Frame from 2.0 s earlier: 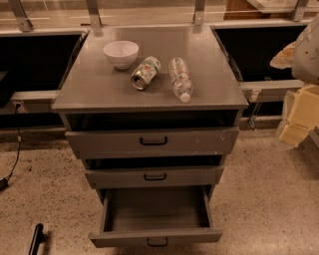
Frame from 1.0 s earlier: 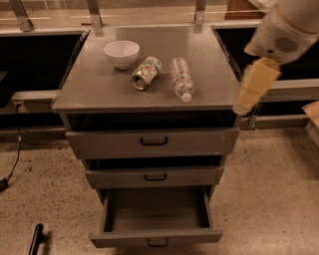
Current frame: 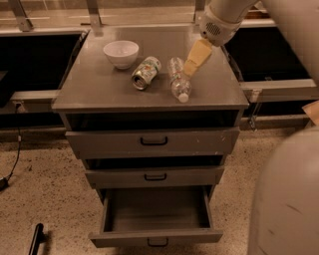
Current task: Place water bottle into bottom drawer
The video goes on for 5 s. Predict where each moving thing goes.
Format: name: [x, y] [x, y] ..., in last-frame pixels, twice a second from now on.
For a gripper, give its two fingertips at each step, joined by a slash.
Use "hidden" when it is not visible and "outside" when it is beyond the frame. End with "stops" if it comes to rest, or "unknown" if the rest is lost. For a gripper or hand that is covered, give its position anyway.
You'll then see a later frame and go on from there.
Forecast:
clear plastic water bottle: [179, 79] [179, 79] [179, 79] [179, 78] [180, 74] [179, 76] [177, 79] [172, 99] [164, 105] [158, 129] [159, 147]
green and silver soda can: [146, 73] [146, 73] [146, 73] [143, 73] stops
robot gripper with yellow fingers: [185, 76]/[203, 38] [169, 83]/[203, 58] [159, 91]/[193, 71] [166, 89]/[187, 73] [171, 83]/[184, 66] [172, 88]/[181, 65] [173, 94]/[178, 63] [170, 116]/[166, 81] [163, 121]/[158, 86] [157, 144]/[154, 115] [158, 161]/[158, 135]

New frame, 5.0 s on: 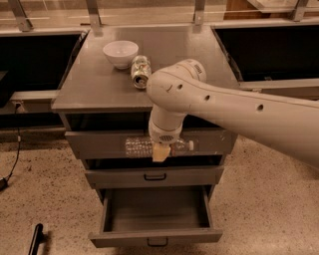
clear plastic water bottle: [159, 147] [163, 160] [170, 189] [168, 193] [171, 199] [173, 212] [172, 218] [172, 216] [172, 213] [172, 211] [171, 213]
robot gripper with yellow fingers: [158, 161]/[158, 135] [163, 173]/[162, 150] [169, 202]/[169, 180] [168, 205]/[167, 184] [171, 210]/[170, 190] [173, 223]/[170, 202] [171, 229]/[169, 209] [170, 226]/[169, 206] [170, 223]/[170, 204] [170, 220]/[170, 202] [170, 223]/[171, 200]

